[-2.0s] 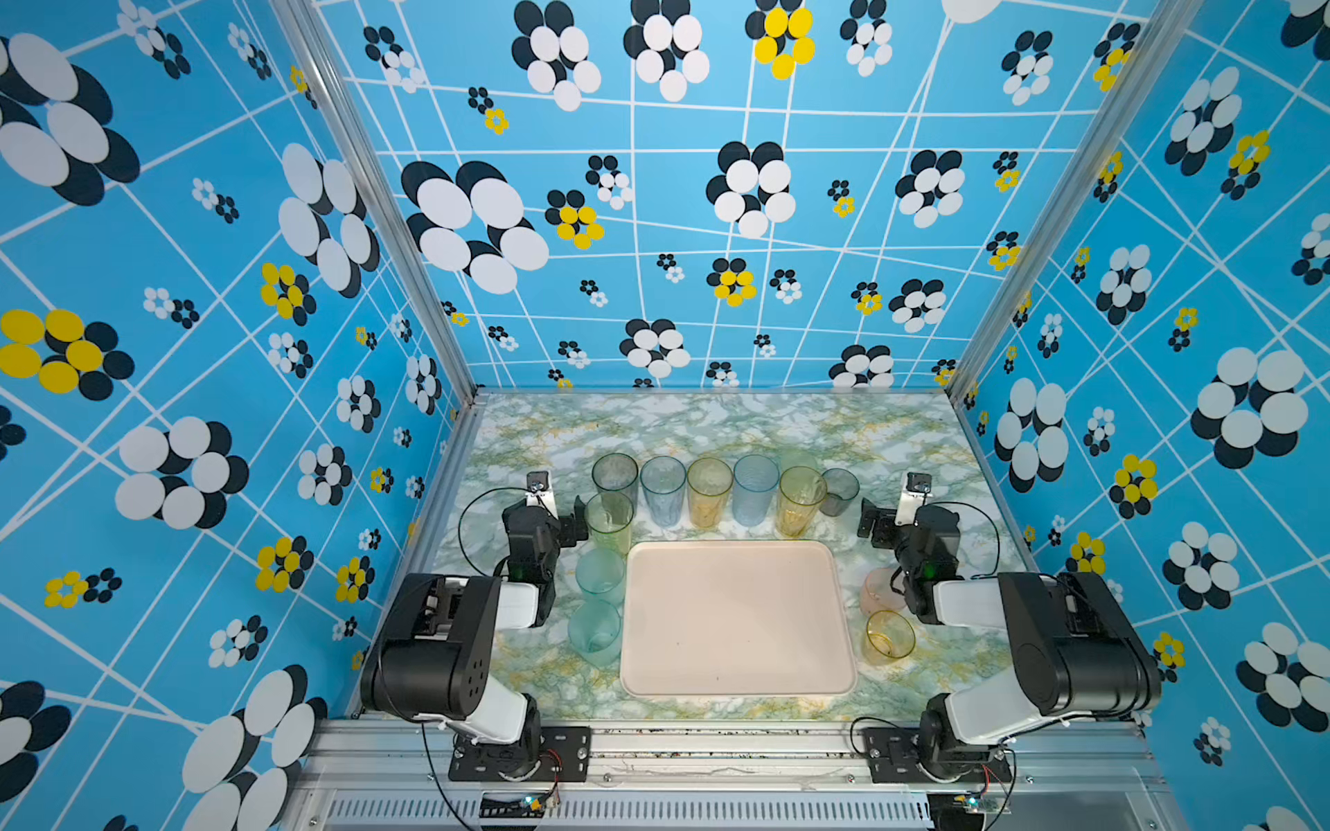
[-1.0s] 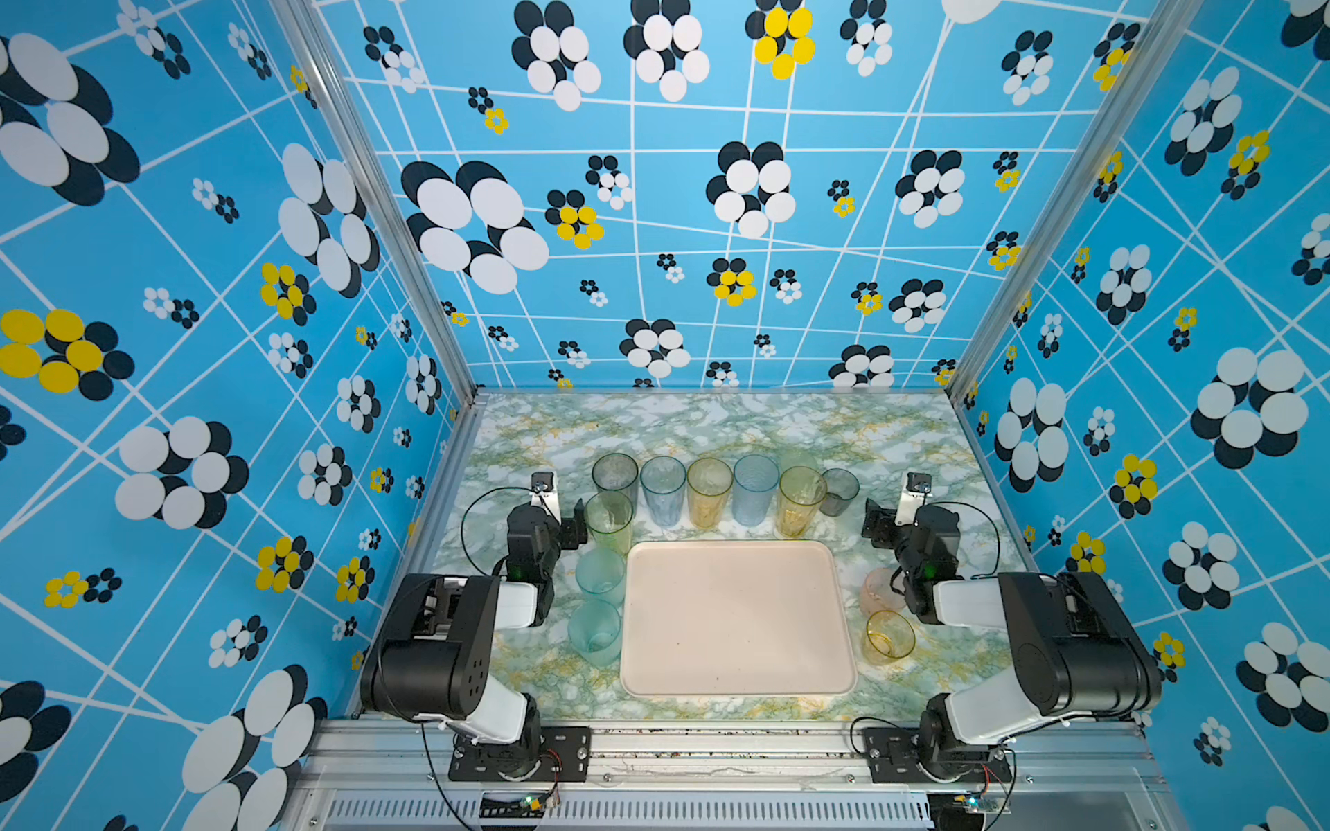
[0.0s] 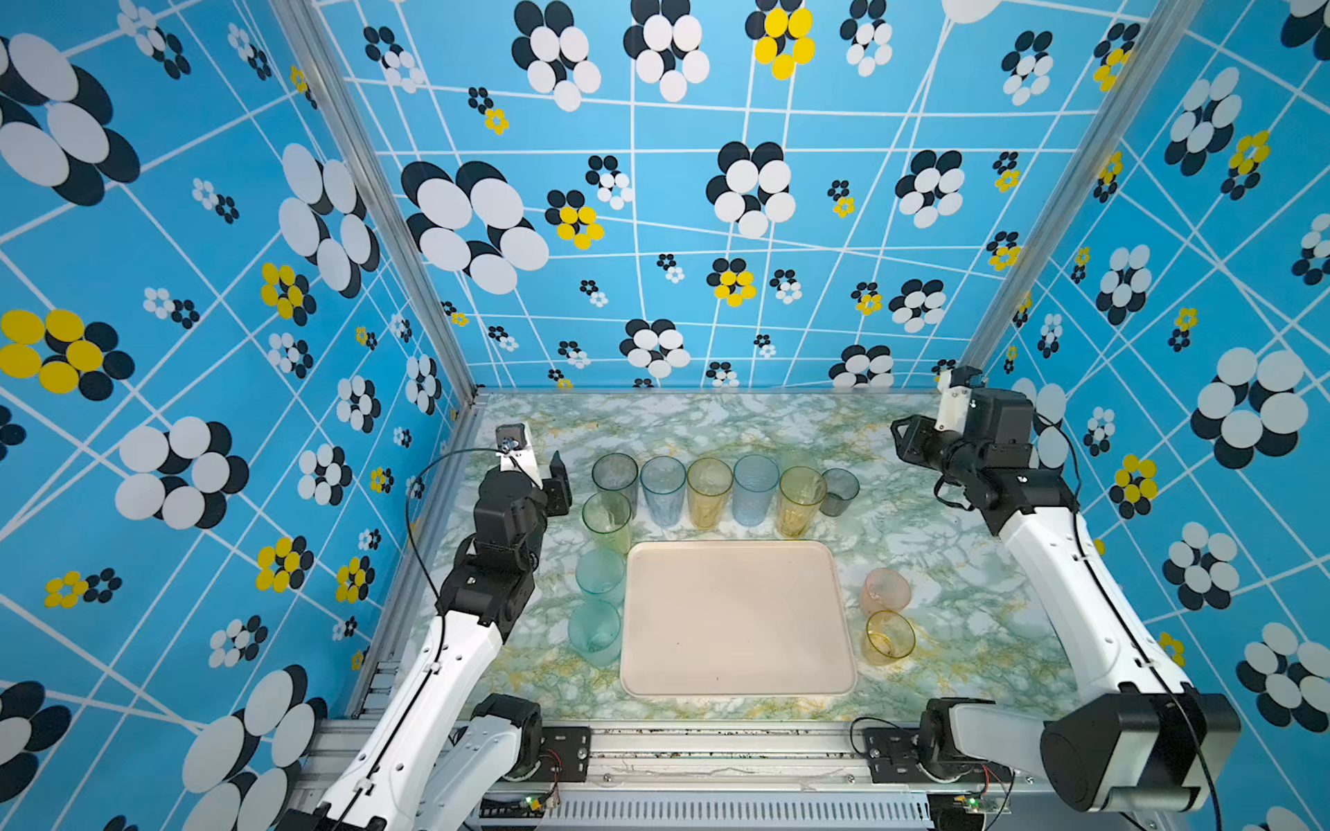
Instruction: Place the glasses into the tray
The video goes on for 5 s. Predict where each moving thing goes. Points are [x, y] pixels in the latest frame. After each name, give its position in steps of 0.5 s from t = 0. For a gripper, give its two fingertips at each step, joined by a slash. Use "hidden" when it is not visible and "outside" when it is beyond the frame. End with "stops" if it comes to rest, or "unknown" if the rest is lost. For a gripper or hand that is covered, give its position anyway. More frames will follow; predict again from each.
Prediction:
tall amber glass: [796, 501] [796, 501] [796, 501] [796, 501] [796, 501] [796, 501] [802, 492] [774, 491] [687, 525] [665, 538] [656, 547]
robot's left gripper: [519, 457]/[558, 454] [556, 469]/[586, 470] [560, 470]/[589, 472] [560, 470]/[589, 472] [559, 470]/[589, 472] [559, 471]/[589, 472] [559, 472]/[589, 474] [548, 474]/[579, 474] [541, 473]/[573, 472] stops
robot's right gripper: [891, 426]/[909, 431] [830, 469]/[838, 471] [827, 478]/[837, 479] [821, 480]/[831, 481] [820, 483]/[827, 484] [822, 485]/[825, 485] [824, 485]/[825, 485] [831, 465]/[832, 464] [707, 501]/[708, 501] [677, 512]/[678, 511] [672, 519]/[673, 518]

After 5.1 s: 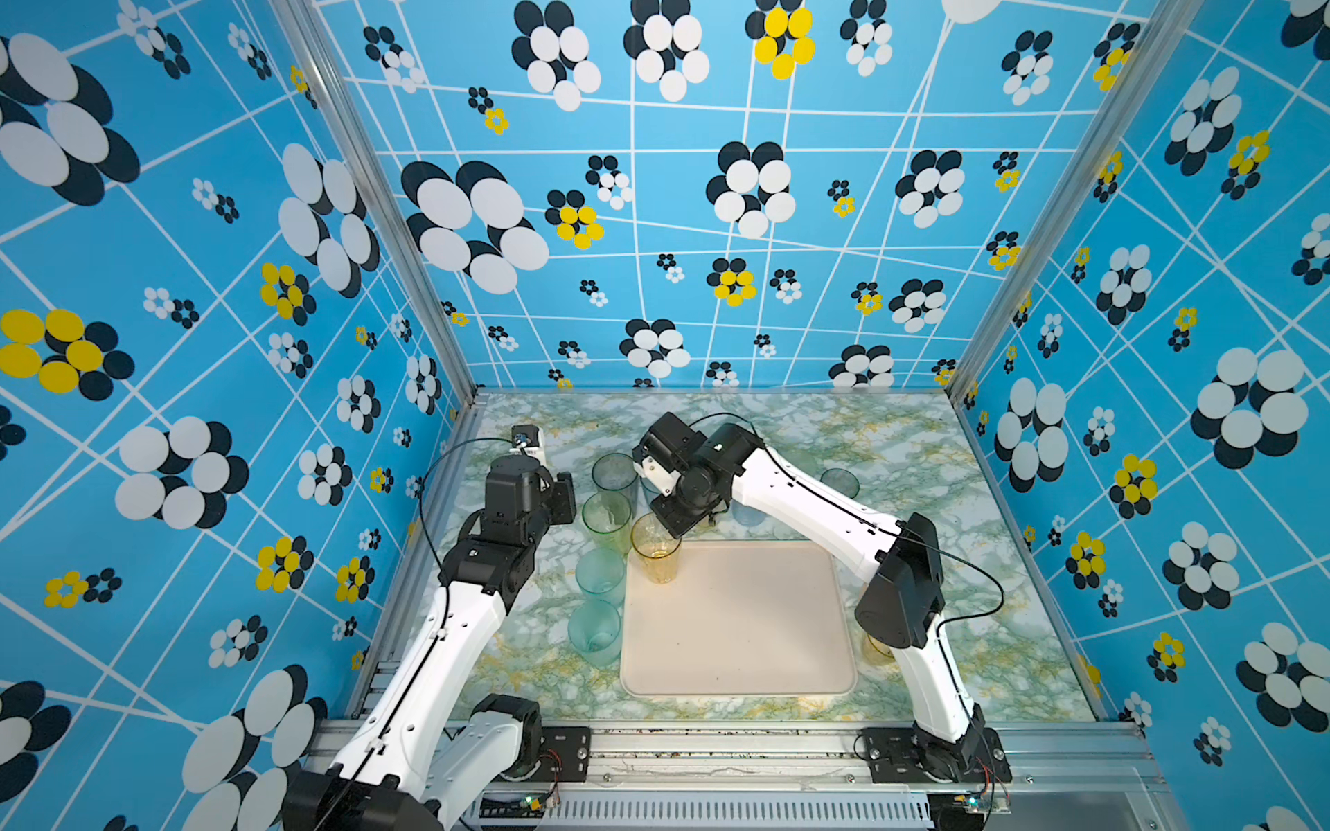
tall blue glass: [752, 488] [752, 488] [752, 488] [752, 488] [752, 488] [752, 488] [752, 488] [752, 488] [752, 488] [757, 489] [750, 522]
robot's right gripper: [672, 520]/[672, 520] [669, 521]/[670, 520] [666, 525]/[669, 523] [663, 526]/[671, 519] [709, 471]/[723, 463] [775, 469]/[788, 466] [777, 464]/[788, 462] [775, 466]/[786, 464] [773, 469]/[782, 467] [776, 471]/[777, 470] [812, 480]/[814, 480]

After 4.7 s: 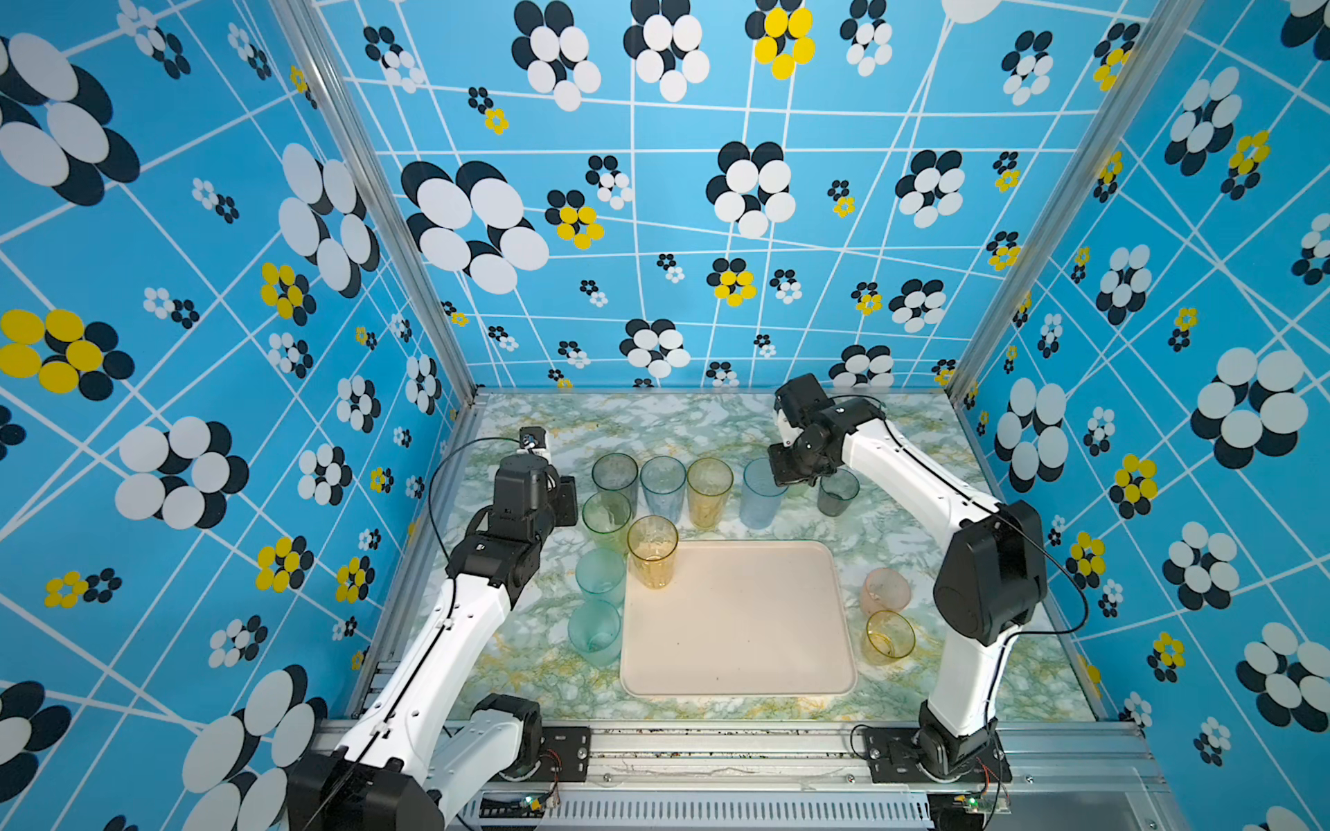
tall blue glass: [761, 490] [742, 544] [709, 588] [670, 607] [656, 611] stops
robot's right gripper: [785, 474]/[786, 474] [794, 507]/[795, 506] [728, 574]/[730, 573] [677, 570]/[678, 569] [673, 581]/[674, 580] [667, 582]/[668, 581] [660, 579]/[661, 578] [660, 579]/[661, 578] [660, 576]/[663, 573] [655, 581]/[663, 572] [672, 527]/[681, 520]

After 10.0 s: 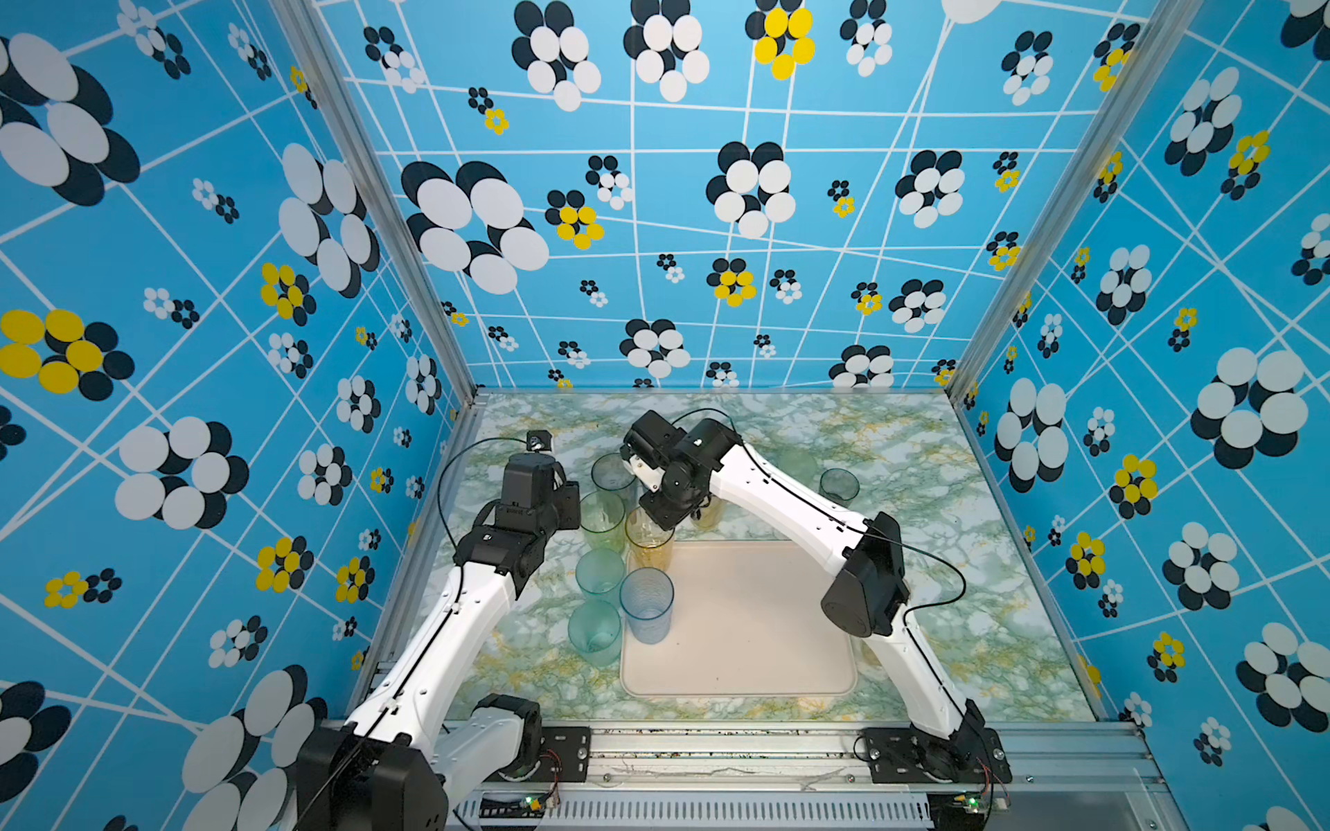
robot's right gripper: [659, 518]/[672, 508] [691, 519]/[702, 510] [668, 572]/[678, 562] [663, 584]/[673, 574] [660, 579]/[669, 572] [663, 576]/[666, 573] [666, 569]/[667, 568] [661, 561]/[662, 560] [661, 562]/[663, 560] [661, 568]/[667, 562] [661, 571]/[675, 557]

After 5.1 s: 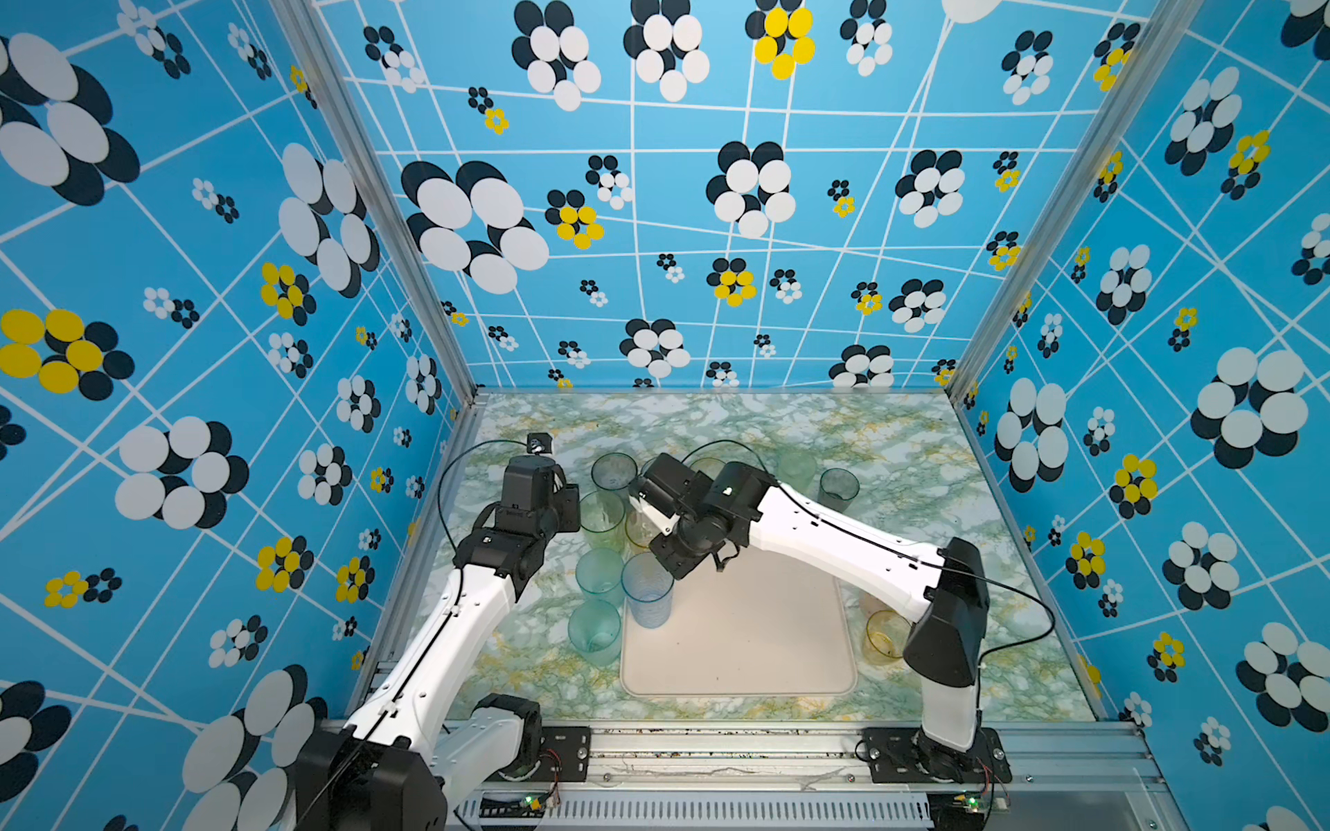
tall green glass: [605, 524] [605, 524] [605, 524] [605, 524] [602, 523] [599, 522] [588, 505] [619, 489] [685, 540] [679, 615] [667, 636]
robot's left gripper: [543, 490]/[572, 490] [556, 483]/[581, 483] [567, 499]/[590, 499] [574, 504]/[588, 503] [579, 504]/[582, 504] [574, 507]/[576, 507] [558, 491]/[560, 491] [567, 454]/[569, 454] [677, 514]/[678, 515] [664, 604]/[666, 605] [642, 614]/[644, 615]
robot's right gripper: [664, 561]/[680, 546] [697, 512]/[717, 499] [713, 512]/[733, 501] [719, 514]/[739, 503] [724, 517]/[744, 506] [726, 519]/[746, 508] [727, 518]/[746, 508] [750, 507]/[771, 498] [799, 485]/[823, 481] [796, 489]/[819, 485] [790, 493]/[812, 489]

